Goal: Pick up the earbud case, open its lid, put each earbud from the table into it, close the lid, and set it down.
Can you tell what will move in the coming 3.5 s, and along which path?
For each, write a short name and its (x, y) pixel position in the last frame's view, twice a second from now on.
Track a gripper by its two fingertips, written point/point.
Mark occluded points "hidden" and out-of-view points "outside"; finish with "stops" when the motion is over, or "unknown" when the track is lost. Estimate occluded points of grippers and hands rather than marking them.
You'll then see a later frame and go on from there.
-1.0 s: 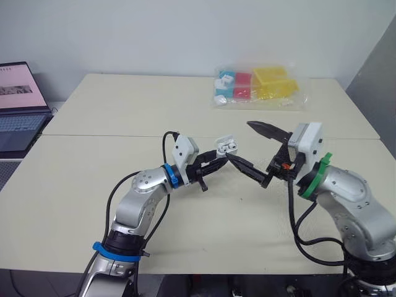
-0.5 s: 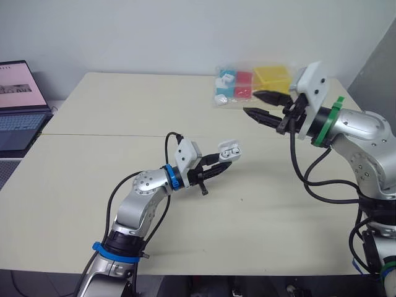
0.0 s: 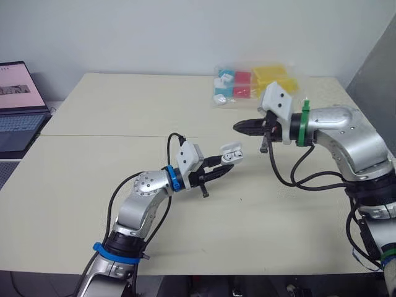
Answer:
white earbud case: (231, 154) (234, 161) (235, 165) (234, 174) (232, 184) (228, 185) (225, 186) (223, 186)
left gripper: (231, 158)/(235, 165) (232, 162)/(236, 170) (233, 165)/(237, 172) (233, 175)/(236, 181) (233, 186)/(235, 191) (207, 176)/(212, 189) (181, 166)/(190, 187) (166, 160)/(176, 186)
right gripper: (234, 126)/(233, 128) (228, 145)/(227, 148) (233, 150)/(231, 153) (246, 165)/(245, 167) (259, 179)/(258, 181) (263, 176)/(262, 187) (267, 173)/(265, 194) (269, 171)/(267, 198)

